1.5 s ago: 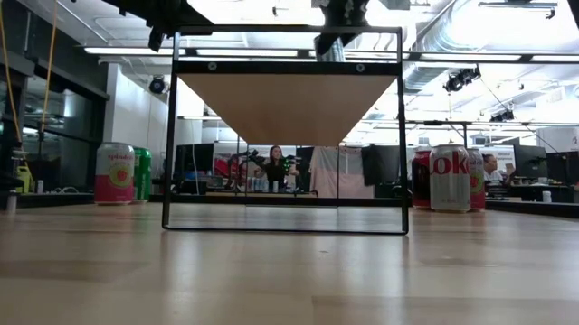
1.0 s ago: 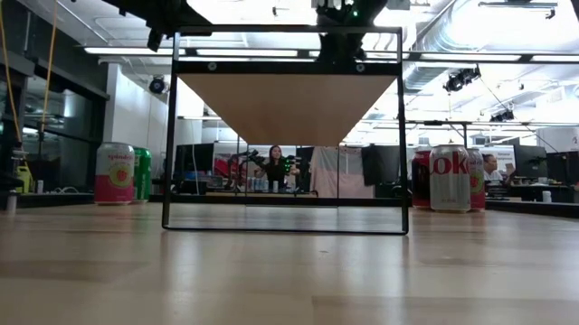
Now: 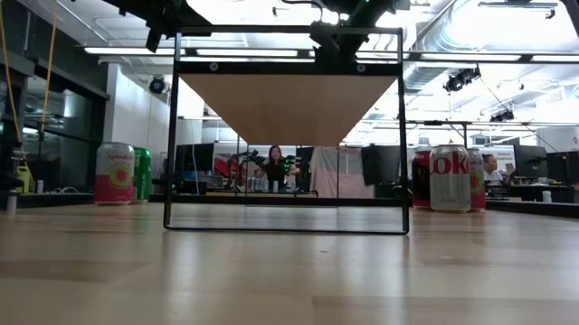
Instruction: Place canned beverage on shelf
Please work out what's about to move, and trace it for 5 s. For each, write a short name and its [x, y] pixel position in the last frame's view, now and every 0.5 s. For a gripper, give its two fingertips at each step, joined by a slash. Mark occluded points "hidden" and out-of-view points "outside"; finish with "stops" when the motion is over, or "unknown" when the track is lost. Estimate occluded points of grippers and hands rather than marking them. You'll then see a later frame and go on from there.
robot's left gripper: [210, 32]/[210, 32] [210, 32]/[210, 32] [210, 33]/[210, 33] [210, 33]/[210, 33] [218, 3]/[218, 3] outside outside outside outside outside outside
robot's right gripper: [311, 86]/[320, 90] [309, 85]/[320, 90] [310, 74]/[321, 80] [339, 56]/[348, 65] [342, 101]/[343, 102] [335, 101]/[336, 101] [332, 97]/[332, 97] [335, 78]/[335, 78] outside stops

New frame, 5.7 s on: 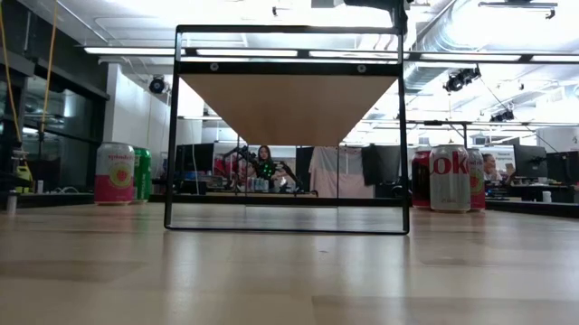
red soda can: hidden hidden hidden hidden hidden hidden hidden hidden [218, 4] [232, 29] [247, 54]
robot's left gripper: outside outside outside outside outside outside outside outside outside [244, 56]/[248, 47] [246, 70]/[248, 61]
robot's right gripper: [344, 2]/[344, 2] [355, 29]/[355, 29] [355, 30]/[355, 30] [355, 30]/[355, 30] [357, 33]/[357, 33] [357, 33]/[357, 33] [357, 34]/[357, 34] [358, 36]/[358, 36] [356, 43]/[356, 43] [344, 28]/[344, 28] [343, 24]/[343, 24]

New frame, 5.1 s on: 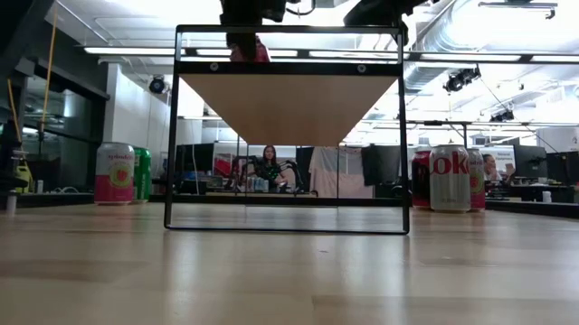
red soda can: [250, 60] [249, 62] [249, 64] [249, 67] [249, 67] [249, 67] [256, 66] [262, 65] [263, 64] [260, 66] [260, 69]
robot's left gripper: [247, 72]/[249, 64] [250, 74]/[252, 64] [247, 64]/[251, 53] [236, 20]/[244, 2] [215, 54]/[221, 35] [226, 76]/[235, 62] [243, 70]/[244, 58] [263, 77]/[262, 70] [264, 77]/[267, 69] [253, 75]/[263, 69] [250, 82]/[264, 77]
robot's right gripper: [343, 24]/[343, 24] [342, 24]/[342, 24] [342, 24]/[342, 24] [342, 22]/[342, 22] [342, 22]/[342, 22] [342, 23]/[342, 23] [343, 25]/[343, 25] [342, 28]/[342, 28] [336, 37]/[336, 37] [332, 26]/[332, 26] [332, 26]/[332, 26]

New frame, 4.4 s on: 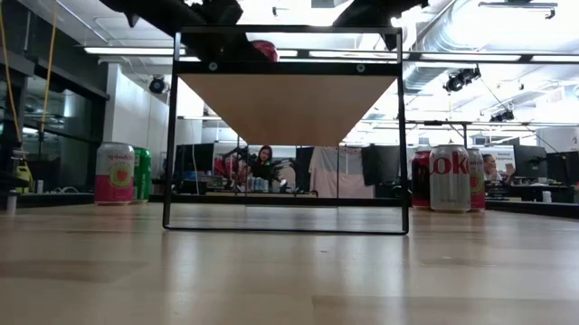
robot's left gripper: [256, 76]/[264, 70] [248, 80]/[262, 75] [255, 77]/[271, 73] [254, 62]/[273, 55] [249, 57]/[255, 42] [263, 74]/[257, 56] [273, 80]/[264, 61] [274, 82]/[274, 71] [270, 79]/[279, 72] [254, 82]/[270, 74] [256, 91]/[275, 83]

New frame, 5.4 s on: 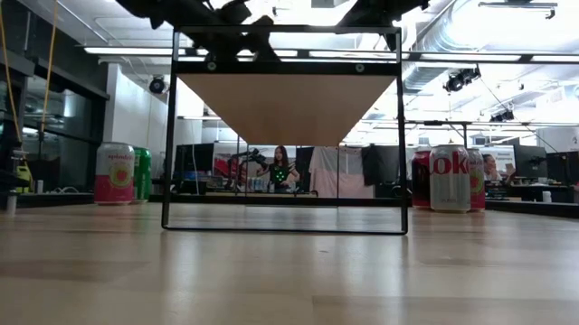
robot's left gripper: [258, 79]/[278, 71] [241, 6]/outside outside outside outside outside outside outside outside outside outside
robot's right gripper: [334, 31]/[334, 31] [329, 34]/[329, 34] [274, 80]/[274, 80] [271, 91]/[271, 91] [274, 91]/[274, 91] [305, 52]/[305, 52] [368, 15]/[368, 15] [369, 8]/[369, 8] [369, 8]/[369, 8] [369, 15]/[370, 16] [395, 103]/[418, 109]

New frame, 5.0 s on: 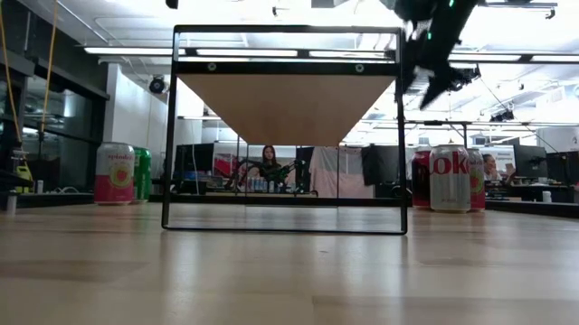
red Coca-Cola can: [428, 180] [428, 180] [422, 180] [413, 180] [410, 181] [410, 181] [410, 181] [411, 180] [403, 158] [378, 102] [352, 47]
robot's right gripper: [395, 103]/[418, 109] [410, 149]/[440, 148] [408, 162]/[440, 162] [394, 158]/[425, 164] [388, 121]/[411, 129] [409, 140]/[414, 140] [408, 152]/[412, 153] [406, 161]/[415, 161] [415, 152]/[422, 152] [408, 87]/[417, 95] [395, 21]/[402, 45]

